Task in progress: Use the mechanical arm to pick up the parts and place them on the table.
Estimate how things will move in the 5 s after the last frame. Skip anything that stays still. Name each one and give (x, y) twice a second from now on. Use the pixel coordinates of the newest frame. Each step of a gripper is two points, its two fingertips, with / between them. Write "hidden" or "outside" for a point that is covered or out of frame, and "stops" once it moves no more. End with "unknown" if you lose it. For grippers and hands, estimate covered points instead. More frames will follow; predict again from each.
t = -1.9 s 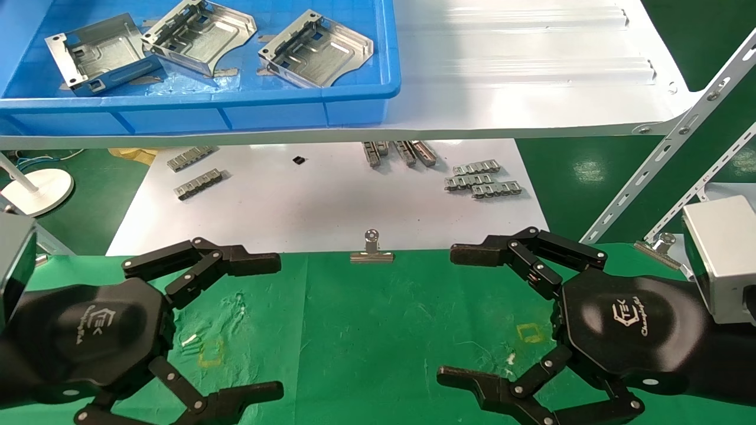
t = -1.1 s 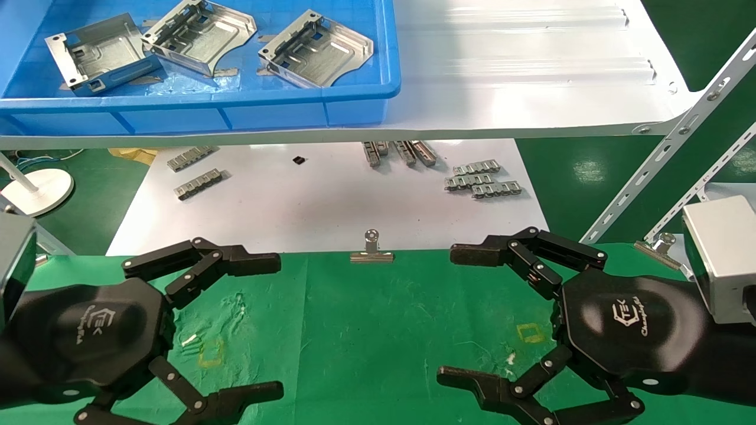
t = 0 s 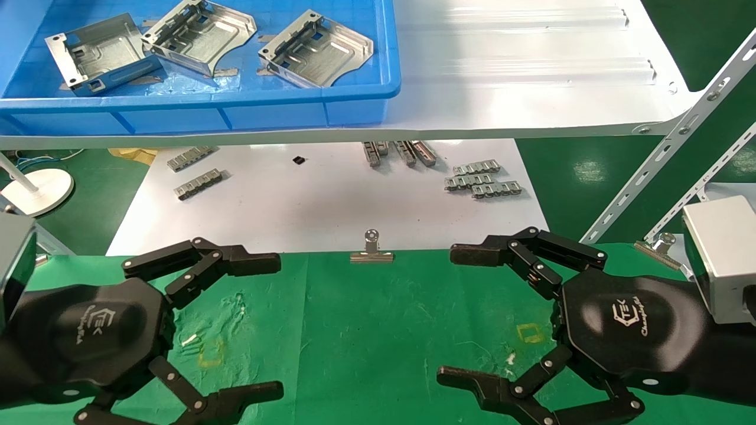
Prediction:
robot's left gripper: (278, 377)/(277, 273) (278, 377)/(277, 273) (278, 377)/(277, 273) (278, 377)/(277, 273) (278, 377)/(277, 273) (278, 377)/(277, 273) (278, 377)/(277, 273) (278, 377)/(277, 273) (275, 317)/(267, 225) (266, 48)/(228, 4) (232, 8)/outside
robot's right gripper: (484, 360)/(486, 265) (484, 360)/(485, 265) (484, 360)/(485, 265) (484, 360)/(485, 265) (484, 360)/(485, 265) (484, 360)/(485, 265) (482, 357)/(484, 267) (473, 341)/(475, 276) (466, 319)/(467, 293) (465, 308)/(465, 302) (465, 308)/(465, 303)

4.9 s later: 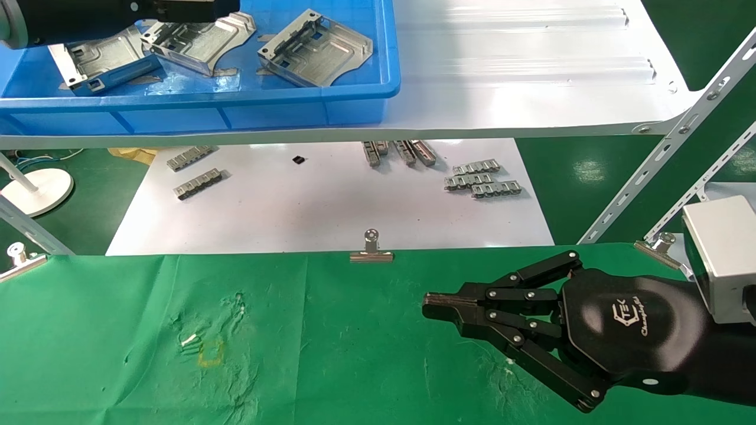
silver sheet-metal bracket: (200, 37) (200, 37) (201, 37) (203, 20) (219, 98) (244, 238) (207, 354) (216, 351) stops
robot's left gripper: (241, 6)/outside (214, 17)/outside (207, 18)/(174, 6) (197, 9)/(184, 4) outside (260, 178)/(259, 167) (232, 299)/(232, 290) (226, 311)/(227, 301) (232, 306)/(231, 280) (233, 315)/(231, 268) (250, 315)/(244, 254)
robot's right gripper: (465, 308)/(465, 303) (465, 308)/(465, 303) (465, 308)/(465, 303) (465, 308)/(465, 303) (465, 308)/(465, 303) (465, 317)/(466, 294) (472, 338)/(474, 278) (481, 355)/(483, 268) stops

